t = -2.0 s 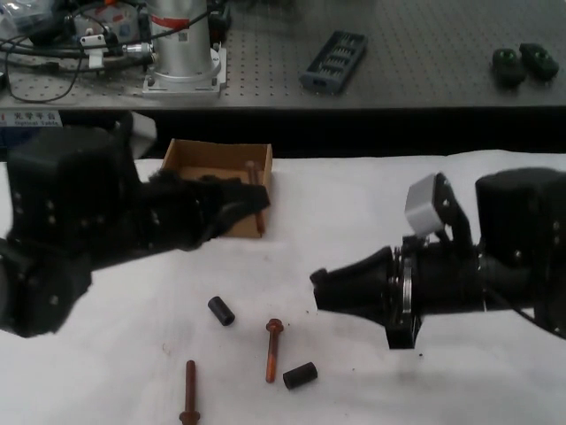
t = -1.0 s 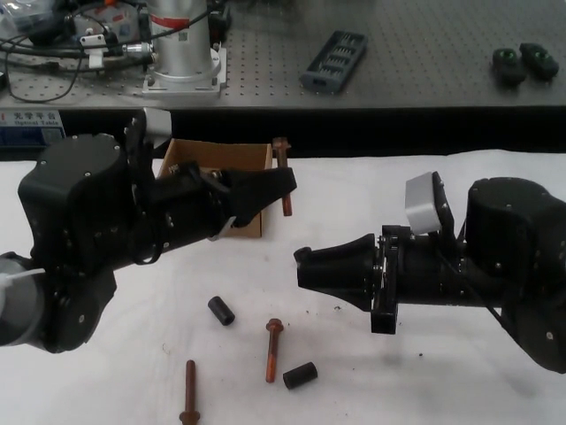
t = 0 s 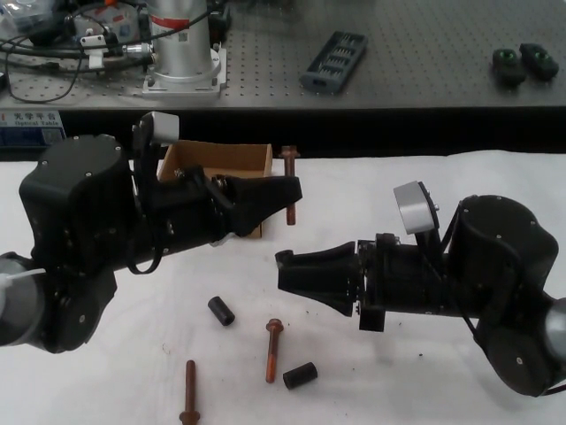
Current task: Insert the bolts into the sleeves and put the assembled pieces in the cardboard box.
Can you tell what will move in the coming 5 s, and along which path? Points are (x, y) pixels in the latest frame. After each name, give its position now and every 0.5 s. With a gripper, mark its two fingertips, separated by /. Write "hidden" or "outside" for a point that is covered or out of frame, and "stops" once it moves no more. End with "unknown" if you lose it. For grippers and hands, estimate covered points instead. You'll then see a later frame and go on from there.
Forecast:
copper bolt: (290, 183) (292, 187) (293, 190) (294, 194) (299, 187) (314, 208) (295, 189) (252, 117) (230, 171) (209, 189) (215, 164)
black sleeve: (287, 267) (289, 257) (292, 247) (295, 236) (303, 215) (313, 197) (294, 180) (249, 109) (227, 164) (206, 183) (213, 158)
robot's left gripper: (288, 217)/(292, 217) (294, 224)/(297, 224) (290, 234)/(293, 234) (291, 234)/(294, 234) (291, 220)/(294, 220) (273, 229)/(294, 226) (219, 192)/(232, 185) (59, 174)/(60, 174) (29, 302)/(29, 302) outside (24, 397)/(24, 397)
robot's right gripper: (287, 275)/(289, 271) (288, 269)/(290, 265) (294, 261)/(296, 257) (295, 246)/(298, 242) (302, 222)/(304, 219) (315, 203)/(318, 201) (297, 200)/(301, 200) (249, 99)/(255, 98) (230, 158)/(236, 158) (205, 188)/(211, 188) (217, 160)/(223, 160)

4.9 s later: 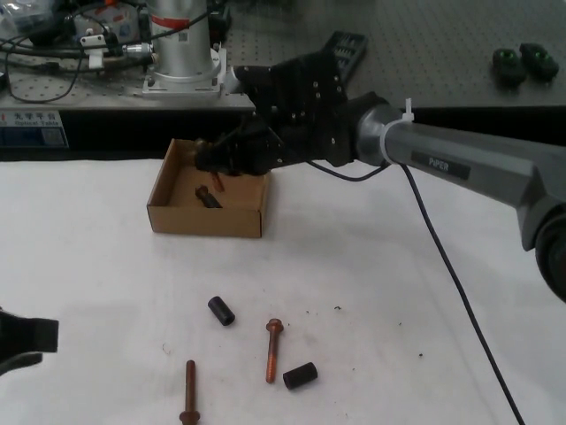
copper bolt: (210, 165) (239, 163) (235, 197) (228, 205) hidden (228, 205) hidden hidden hidden hidden (228, 205)
black sleeve: (207, 158) (236, 157) (235, 198) (226, 204) hidden (226, 204) hidden hidden hidden hidden (226, 204)
copper bolt: (273, 349) (273, 349) (273, 349) (273, 349) (273, 349) (273, 349) (273, 349) (273, 349) (269, 350) (259, 353) (203, 382)
robot's left gripper: (16, 387)/(16, 387) (66, 333)/(66, 333) (66, 329)/(66, 329) (68, 312)/(68, 312) (68, 307)/(68, 307) (67, 316)/(68, 316) (67, 316)/(68, 316) (63, 317)/(64, 317) stops
robot's right gripper: (207, 157)/(213, 157) (236, 155)/(243, 155) (226, 156)/(249, 156) (252, 211)/(268, 207) (246, 301)/(266, 294) (282, 323)/(303, 317) (251, 336)/(274, 335) (256, 329)/(278, 329) (259, 335)/(281, 334) (263, 345)/(269, 346) (200, 372)/(207, 371)

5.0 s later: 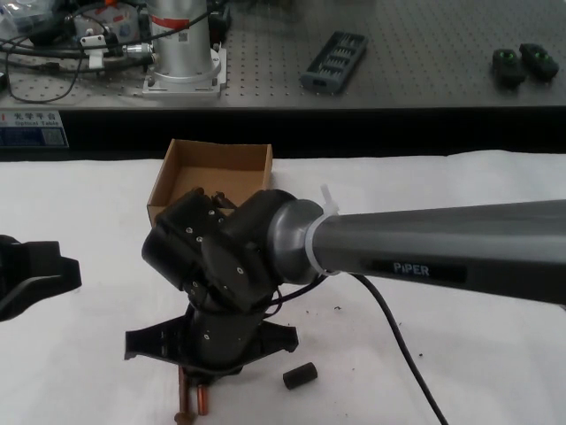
black sleeve: hidden hidden hidden hidden (221, 312) (218, 315) (221, 320) (242, 328) (258, 337) (265, 346) (268, 350)
copper bolt: (184, 396) (164, 398) stops
robot's left gripper: (63, 318)/(63, 318) (63, 318)/(63, 318) (65, 328)/(65, 328) (65, 360)/(75, 356) (52, 360)/(90, 344) stops
robot's right gripper: (200, 372)/(207, 371) (180, 371)/(209, 369) (209, 314)/(228, 304) (247, 299)/(267, 289) (233, 302)/(252, 292) (222, 313)/(241, 304) (211, 326)/(231, 316) (226, 325)/(234, 321) (265, 328)/(273, 323) (261, 347)/(285, 330) (251, 344)/(274, 327)

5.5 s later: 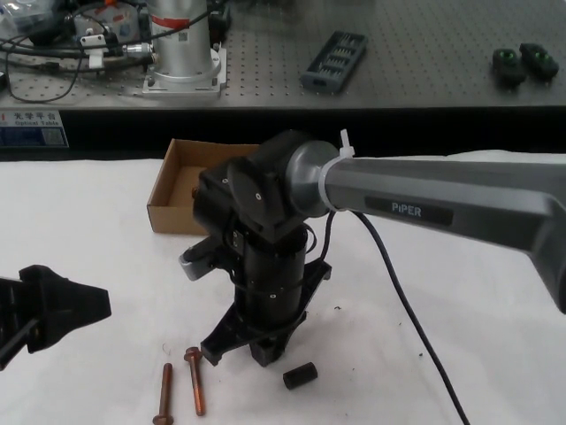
copper bolt: (196, 380) (196, 380) (196, 380) (196, 380) (196, 380) (196, 380) (181, 303) (155, 175) (150, 75) (218, 90) (256, 119)
black sleeve: (269, 352) hidden (355, 298) (351, 293) (351, 294) (354, 299) (347, 264) (334, 205) (316, 164) (283, 197) (272, 216)
robot's left gripper: (52, 363)/(90, 346) (48, 363)/(87, 347) (117, 381)/(158, 365) (151, 375)/(189, 359) (176, 399)/(216, 388) (173, 409)/(203, 401) (194, 407)/(202, 404) (198, 337)/(205, 335) (141, 89)/(144, 87) (212, 103)/(215, 102) (251, 136)/(253, 135)
robot's right gripper: (263, 356)/(276, 347) (266, 304)/(275, 298) (345, 281)/(355, 276) (356, 307)/(366, 301) (354, 302)/(363, 297) (359, 311)/(368, 305) (361, 302)/(370, 296) (339, 252)/(347, 248) (316, 159)/(322, 157) (281, 199)/(284, 197) (270, 222)/(272, 219)

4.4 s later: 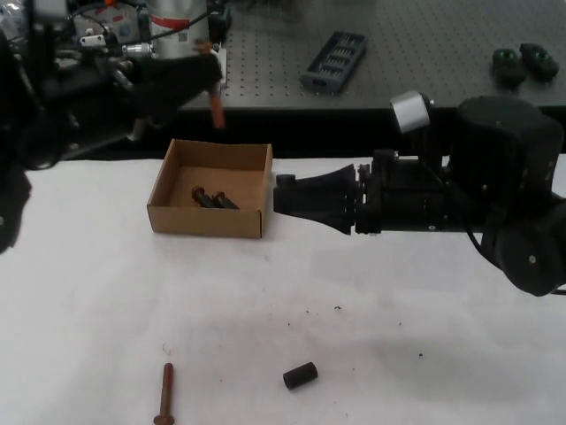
copper bolt: (211, 85) (247, 112) (291, 148) (272, 127) (266, 125) (266, 141) (267, 148) (265, 157) (267, 160) (276, 159) (261, 135)
black sleeve: (286, 192) (273, 215) (266, 221) (267, 220) (268, 213) (269, 211) (269, 203) (266, 208) (268, 202) (275, 165) (261, 127)
robot's left gripper: (190, 96)/(193, 95) (246, 126)/(249, 126) (285, 161)/(287, 161) (273, 148)/(276, 147) (266, 146)/(269, 144) (265, 161)/(269, 159) (268, 167)/(272, 165) (268, 178)/(271, 176) (269, 185)/(275, 181) (255, 176)/(271, 165) (47, 168)/(80, 161)
robot's right gripper: (284, 197)/(287, 195) (270, 220)/(272, 217) (263, 226)/(265, 224) (264, 225)/(266, 222) (266, 217)/(269, 214) (266, 216)/(270, 213) (266, 206)/(270, 203) (264, 212)/(267, 208) (265, 209)/(268, 206) (271, 202)/(274, 199) (265, 110)/(271, 109)

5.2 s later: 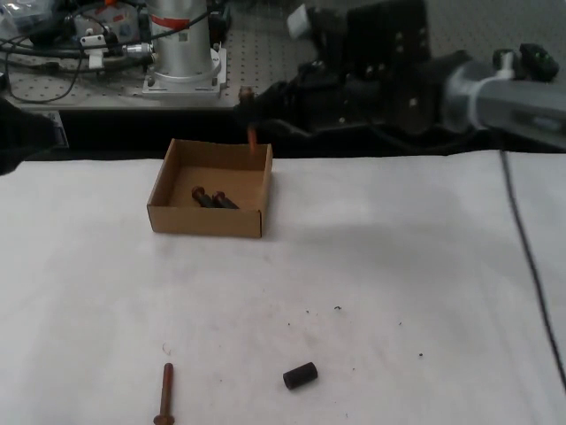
copper bolt: (249, 120) (247, 151) (244, 181) (242, 200) hidden hidden hidden (249, 200) hidden hidden hidden
black sleeve: (249, 111) (246, 145) (243, 179) (241, 200) hidden hidden hidden (248, 198) hidden hidden hidden
copper bolt: (165, 398) (165, 398) (165, 398) (165, 398) (165, 398) (165, 398) (163, 399) (162, 400) (161, 404) (161, 410) (161, 416)
copper bolt with black sleeve: (205, 201) (201, 202) (196, 204) (193, 205) (192, 205) hidden hidden (192, 205) hidden hidden hidden
robot's left gripper: (5, 184)/(46, 178) outside/(31, 203) (1, 212)/(34, 203) outside/(32, 195) outside outside outside outside outside outside outside
robot's right gripper: (251, 121)/(257, 120) (236, 150)/(242, 150) (220, 161)/(240, 165) (249, 197)/(271, 194) (188, 342)/(217, 331) (153, 366)/(186, 359) (154, 396)/(182, 393) (147, 400)/(173, 397) (155, 415)/(161, 413) (172, 402)/(172, 396) (174, 377)/(183, 347)

